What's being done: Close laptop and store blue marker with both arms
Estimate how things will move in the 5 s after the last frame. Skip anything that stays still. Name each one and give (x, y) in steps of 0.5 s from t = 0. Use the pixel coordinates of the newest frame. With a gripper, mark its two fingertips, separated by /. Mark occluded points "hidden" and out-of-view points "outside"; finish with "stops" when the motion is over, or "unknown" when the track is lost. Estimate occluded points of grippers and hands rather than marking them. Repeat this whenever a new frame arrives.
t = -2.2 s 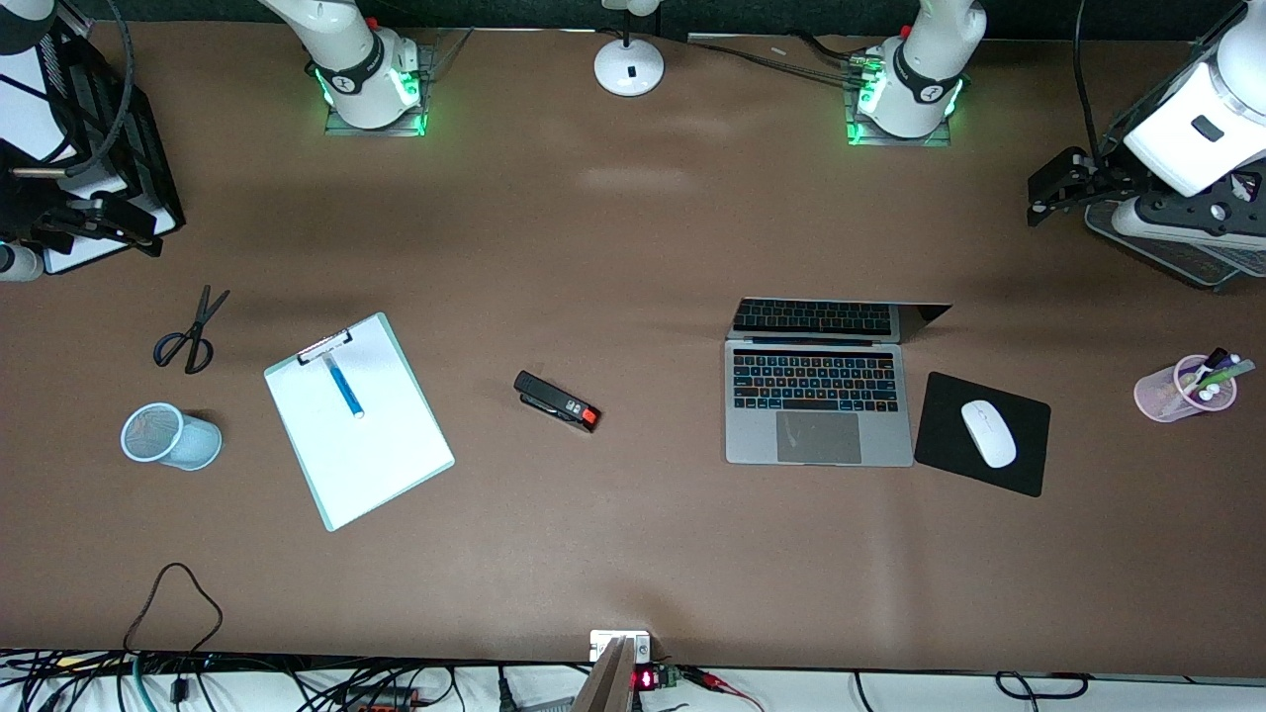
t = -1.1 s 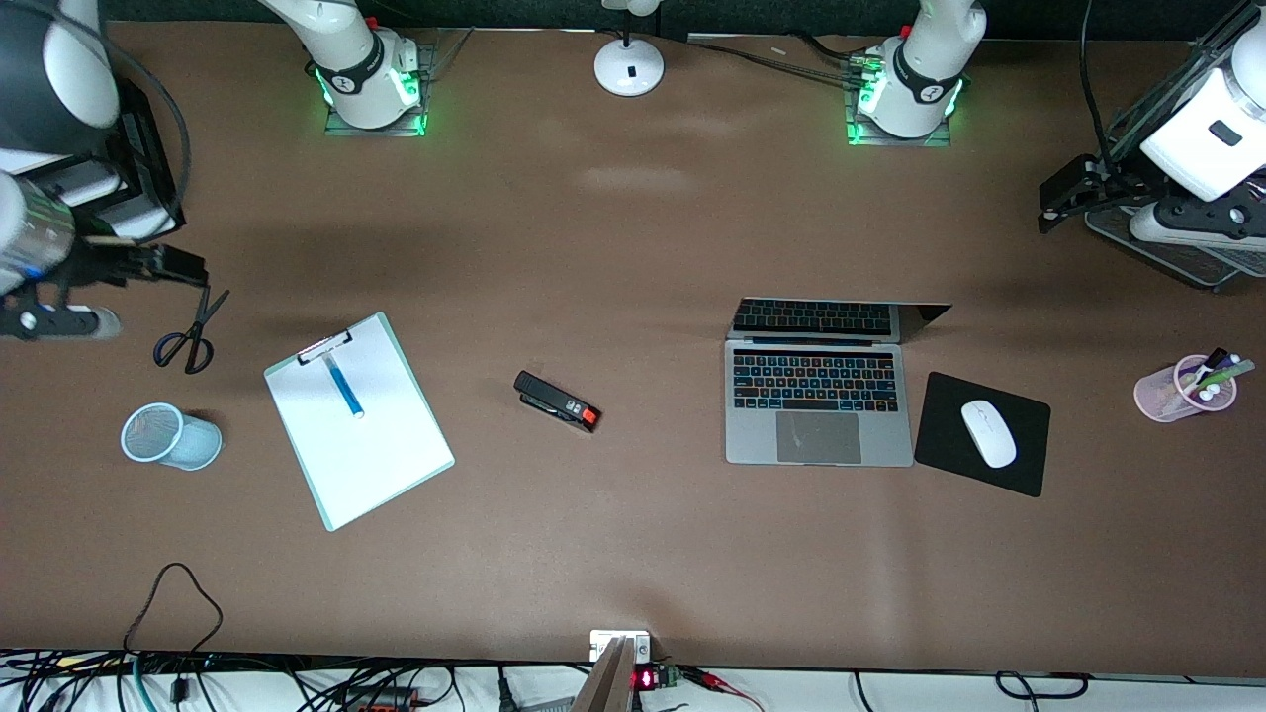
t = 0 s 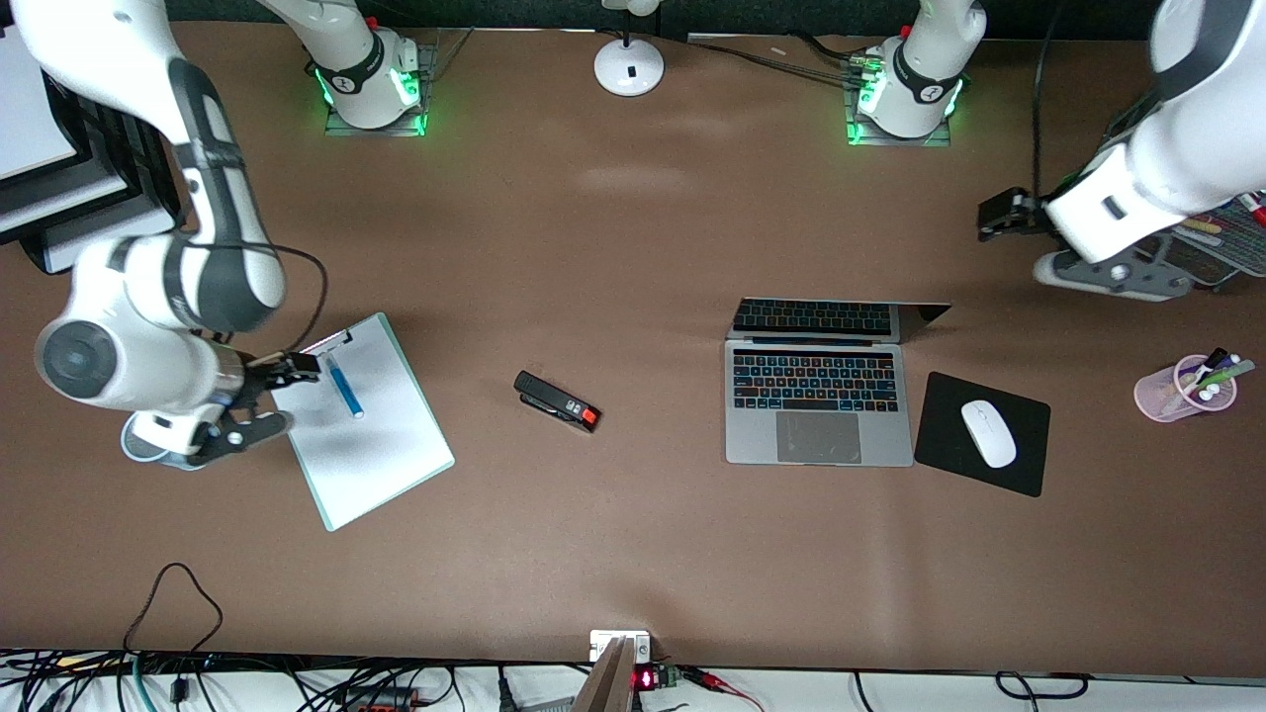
robot's left gripper: (980, 235)/(1054, 247) (915, 257)/(983, 267) (871, 268)/(934, 276) (840, 276)/(901, 280) (830, 281)/(889, 284) (820, 306)/(877, 309) (813, 333)/(870, 336) (810, 353)/(865, 356) (797, 382)/(850, 384) (784, 403)/(834, 403) (772, 402)/(820, 403)
robot's right gripper: (257, 401)/(312, 377) (292, 426)/(342, 396) (306, 429)/(353, 400) (318, 424)/(361, 398) (334, 420)/(365, 400) (336, 418)/(361, 402) (342, 416)/(357, 406) (345, 416)/(354, 410) (345, 415)/(354, 410) (337, 424)/(346, 418) (296, 435)/(306, 428)

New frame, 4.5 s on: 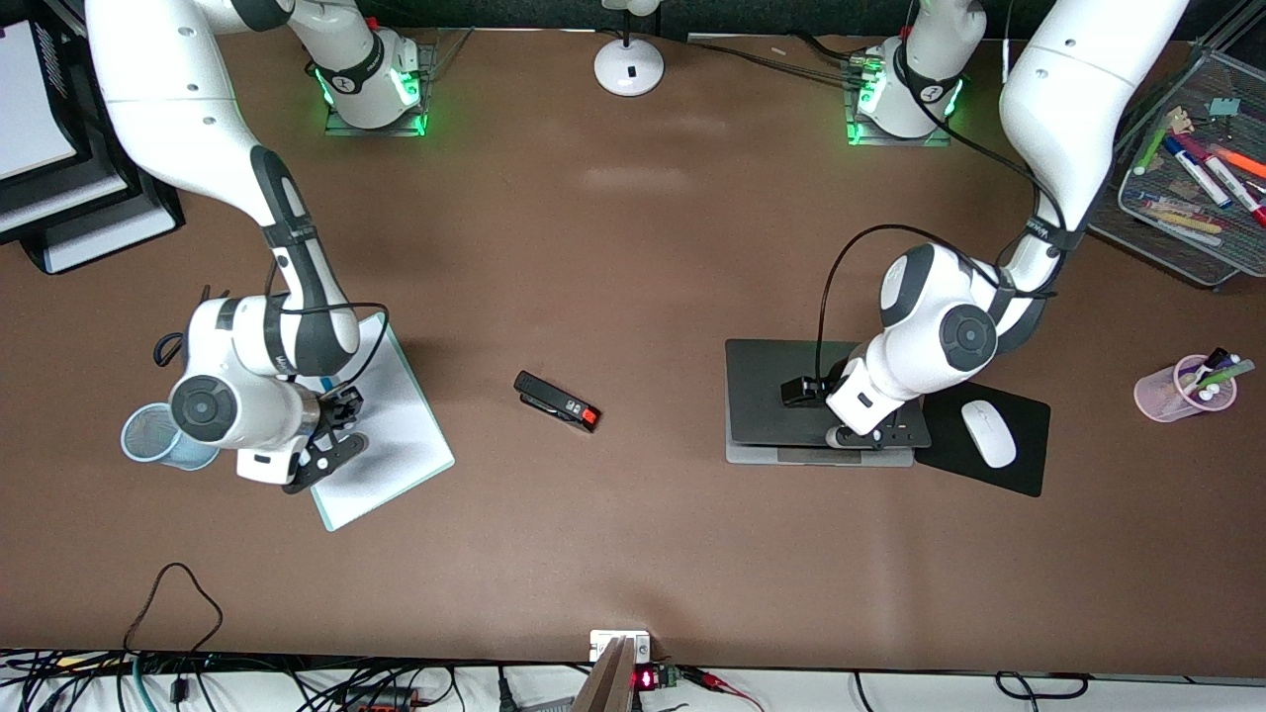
blue marker: hidden hidden hidden (145, 474) (146, 465) (148, 423) (155, 415) (159, 411) (160, 411) (160, 417) (163, 424)
robot's left gripper: (785, 402)/(835, 402) (773, 403)/(821, 404) (776, 411)/(825, 412) (839, 399)/(895, 397) (953, 336)/(1019, 327) (1011, 271)/(1092, 265) (1065, 245)/(1152, 237) (1060, 243)/(1146, 235) (1046, 231)/(1132, 225) (1044, 229)/(1130, 225) (1054, 222)/(1142, 219)
robot's right gripper: (339, 423)/(348, 417) (300, 433)/(310, 427) (243, 460)/(254, 450) (159, 488)/(168, 476) (165, 484)/(171, 471) (165, 431)/(167, 419) (170, 405)/(171, 395) (167, 402)/(168, 392) (173, 403)/(173, 393) (166, 409)/(167, 400) (151, 425)/(158, 387)

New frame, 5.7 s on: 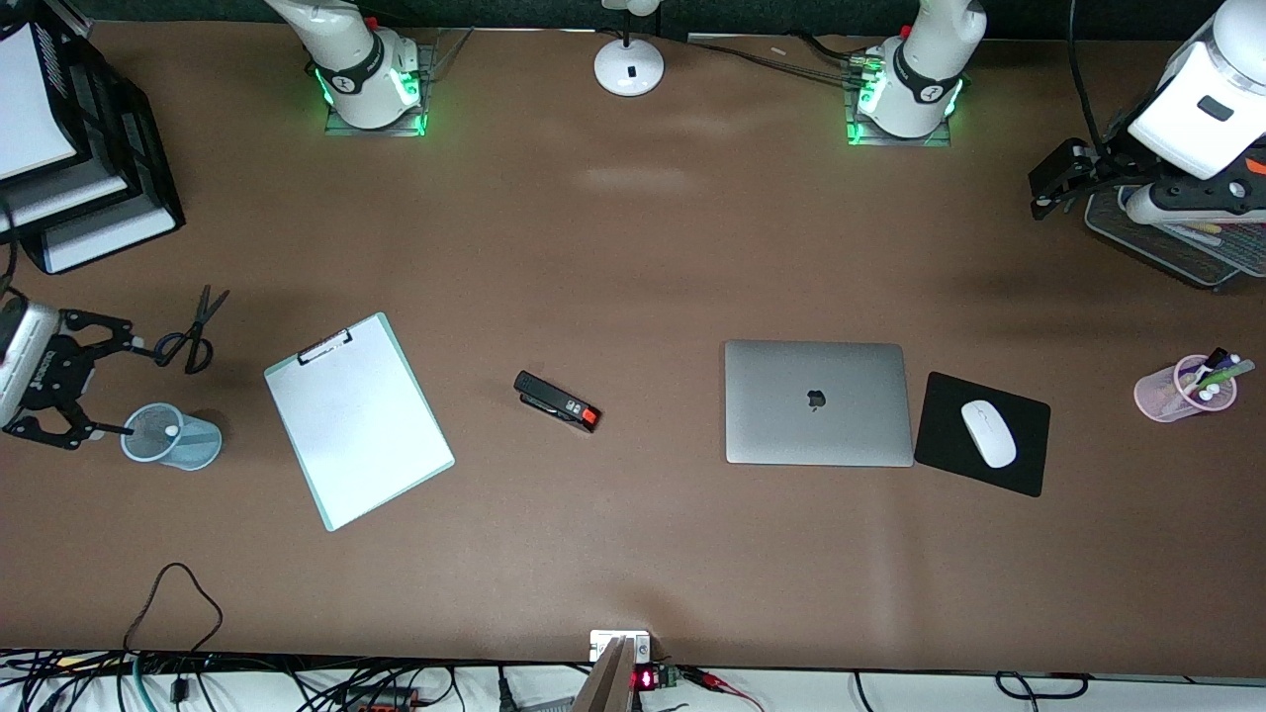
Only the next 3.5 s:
robot's right gripper: (133, 428)/(162, 361) (185, 403)/(230, 341) (197, 352)/(259, 327) (148, 295)/(225, 301) (40, 279)/(118, 289) (64, 254)/(139, 261) (56, 244)/(134, 247) (55, 243)/(132, 247)

